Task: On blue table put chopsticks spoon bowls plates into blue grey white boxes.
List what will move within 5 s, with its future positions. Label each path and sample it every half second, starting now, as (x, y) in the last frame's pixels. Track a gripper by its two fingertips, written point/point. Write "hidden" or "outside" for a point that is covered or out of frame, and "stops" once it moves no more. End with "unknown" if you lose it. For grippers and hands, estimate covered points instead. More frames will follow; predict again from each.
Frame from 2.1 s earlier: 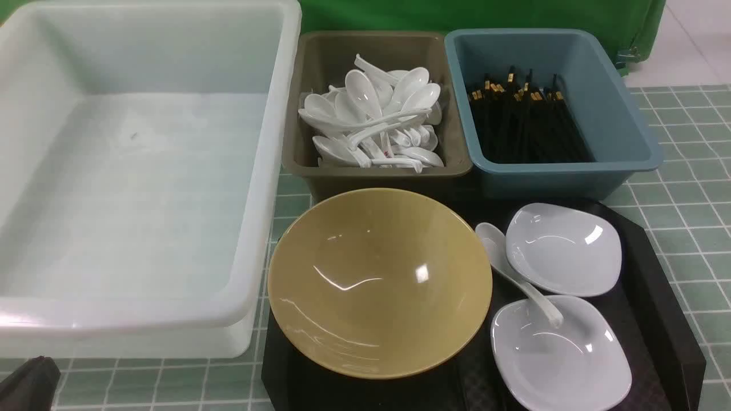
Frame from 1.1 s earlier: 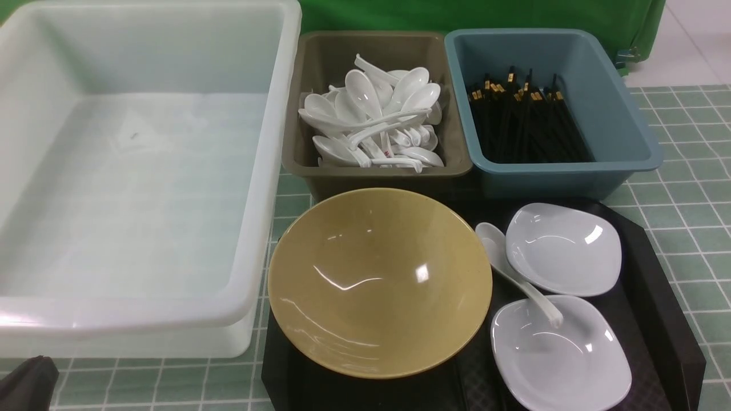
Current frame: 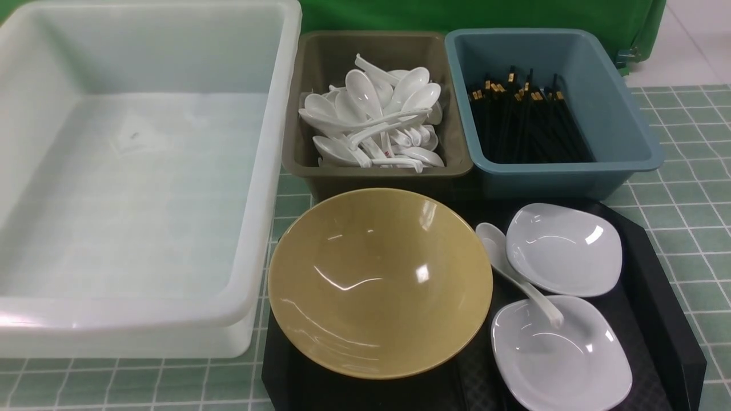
large yellow bowl: (380, 283) (380, 283) (380, 284) (384, 286) (401, 289) (404, 280) (399, 270) (397, 268) (394, 266) (402, 269) (426, 280)
robot's left gripper: outside (90, 94)/(90, 94) (392, 212)/(393, 212) (459, 297)/(460, 297) (527, 308)/(541, 315) (355, 202)/(389, 226) (346, 245)/(375, 269) (334, 185)/(366, 208) (324, 208)/(356, 229) (310, 203)/(345, 220) (353, 237)/(386, 254)
robot's right gripper: outside outside (708, 338)/(712, 336) (665, 353)/(668, 351) (663, 348)/(666, 346) (662, 346)/(666, 343) stops

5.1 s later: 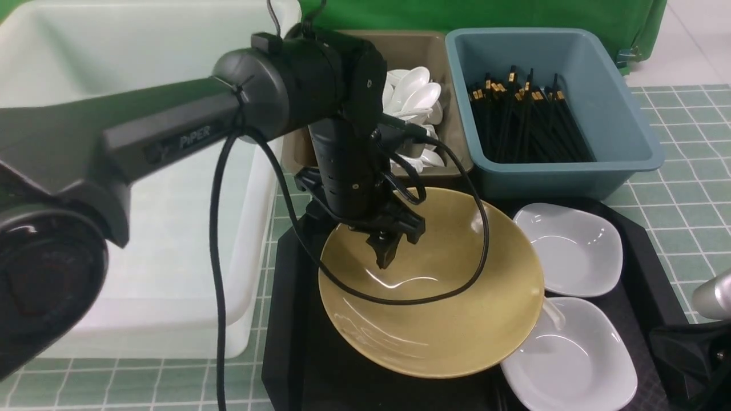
large yellow bowl: (431, 282) (441, 284) (318, 257) (195, 229) (91, 210) (68, 222) (64, 223) (53, 225) stops
small white dish: (569, 355) (586, 361) (585, 361) (584, 362) (584, 362) (584, 362) (584, 362) (581, 362) (571, 363) (569, 351) (514, 266)
black chopstick with gold band: (487, 346) (487, 346) (487, 346) (487, 346) (487, 346) (487, 346) (487, 346) (487, 346) (487, 346) (484, 346) (472, 346)
robot's left gripper: (353, 242)/(385, 259) (368, 232)/(370, 233) (241, 52)/(242, 52) outside outside outside outside outside outside outside outside
robot's right gripper: (661, 343)/(666, 340) (660, 344)/(667, 340) (660, 347)/(668, 342) (658, 342)/(667, 337) (658, 341)/(667, 337) (658, 341)/(667, 337) (658, 341)/(667, 336) (657, 357)/(669, 351) (616, 344)/(662, 333) (599, 345)/(609, 342) (601, 204)/(607, 201)

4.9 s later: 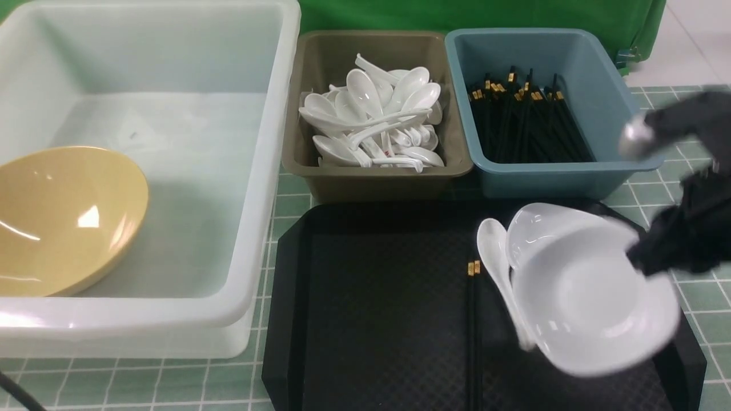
small white dish: (595, 297) (187, 140) (172, 216) (190, 238) (207, 259) stops
small white dish: (564, 249) (564, 249) (564, 249) (564, 249) (564, 249) (565, 249) (562, 250) (515, 211) (405, 103) (192, 197) (203, 241)
white soup spoon: (503, 279) (519, 277) (523, 276) (524, 276) (525, 275) (521, 277) (519, 281) (511, 292) (502, 303) stops
robot's right gripper: (634, 256)/(640, 252) (227, 96)/(232, 91) (193, 190)/(196, 183) (208, 228)/(214, 211) (275, 74)/(305, 39) (583, 263)/(620, 262) (574, 273)/(610, 282) (567, 247)/(575, 248) (406, 33)/(411, 28) (221, 171)/(222, 164) (230, 209)/(233, 191)

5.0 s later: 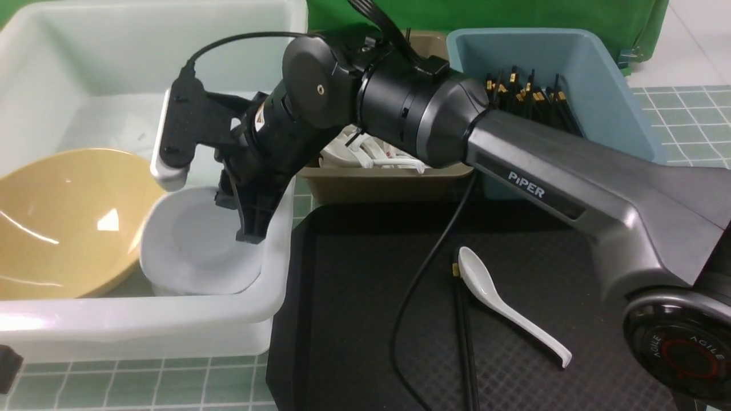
large yellow bowl: (66, 226) (62, 225) (62, 225) (62, 225) (62, 225) (56, 229) stops
small white dish: (203, 241) (204, 241) (204, 240) (204, 240) (204, 240) (201, 243) (197, 249) (195, 254) (194, 256) (195, 255) (202, 247)
robot's left gripper: outside outside outside (151, 110)/(151, 110) (203, 141)/(203, 141) (150, 173)/(150, 173) (177, 171)/(178, 171) (230, 203)/(231, 203) (175, 169)/(176, 169) (124, 247)/(167, 252) (159, 251)/(162, 251)
robot's right gripper: (229, 209)/(232, 193) (242, 195)/(258, 161) (326, 130)/(334, 120) (512, 228)/(516, 223) (594, 330)/(599, 325) (580, 333)/(584, 328) (577, 326)/(582, 321) (576, 325)/(582, 318) (575, 324)/(582, 317) (571, 312)/(578, 303) (570, 312)/(579, 302)

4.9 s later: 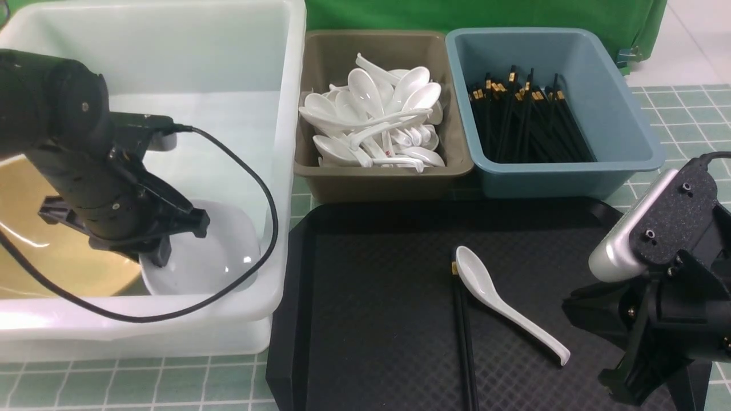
small white dish: (200, 250) (217, 225) (214, 250) (204, 257) stops
white soup spoon: (504, 303) (504, 303) (504, 303) (504, 303) (499, 288) (476, 216) (453, 144) (414, 104) (375, 109) stops
black chopstick with gold band: (467, 346) (467, 346) (467, 346) (467, 346) (464, 346) (446, 348) (429, 350) (421, 351) stops
black chopstick with gold band: (463, 346) (463, 346) (463, 346) (463, 346) (457, 346) (432, 348) (406, 350) (389, 352) stops
robot's left gripper: (156, 255)/(164, 255) (181, 218)/(182, 218) (167, 241)/(190, 244) (126, 193)/(183, 201) (139, 158)/(153, 162) (58, 296)/(58, 296) (38, 268)/(38, 268) (39, 264)/(40, 264) stops
robot's right gripper: (570, 312)/(579, 302) (568, 308)/(578, 297) (567, 304)/(577, 293) (564, 296)/(575, 284) (530, 339)/(547, 321) (501, 336)/(513, 307) (515, 306)/(519, 298) (381, 90)/(390, 84) (401, 223)/(417, 212) (403, 315)/(417, 304) (421, 319)/(423, 318)

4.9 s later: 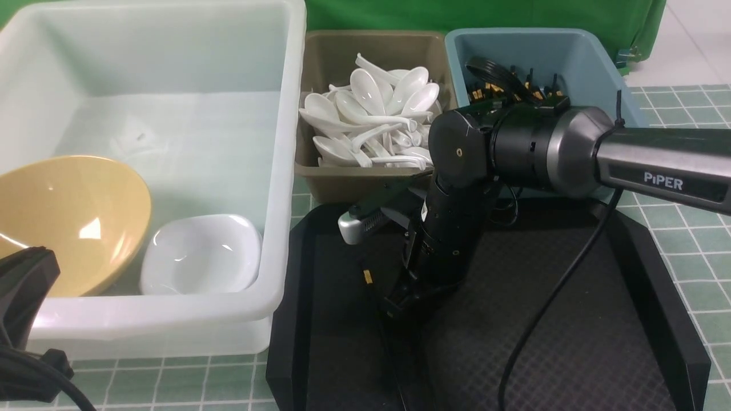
black chopstick with gold band: (419, 351) (429, 351) (471, 304) (493, 59) (508, 118) (505, 119) hidden hidden (505, 119) stops
black chopstick with gold band: (388, 352) (388, 352) (388, 352) (388, 352) (388, 352) (388, 352) (419, 303) (471, 173) (502, 109) (501, 115) (500, 118)
robot's right gripper: (418, 318)/(420, 316) (406, 321)/(426, 307) (424, 314)/(428, 309) outside (506, 145)/(536, 140) (370, 340)/(396, 318) (385, 349)/(391, 343) (473, 32)/(481, 28) (517, 95)/(541, 91) (611, 21)/(615, 18) (694, 312)/(697, 309)

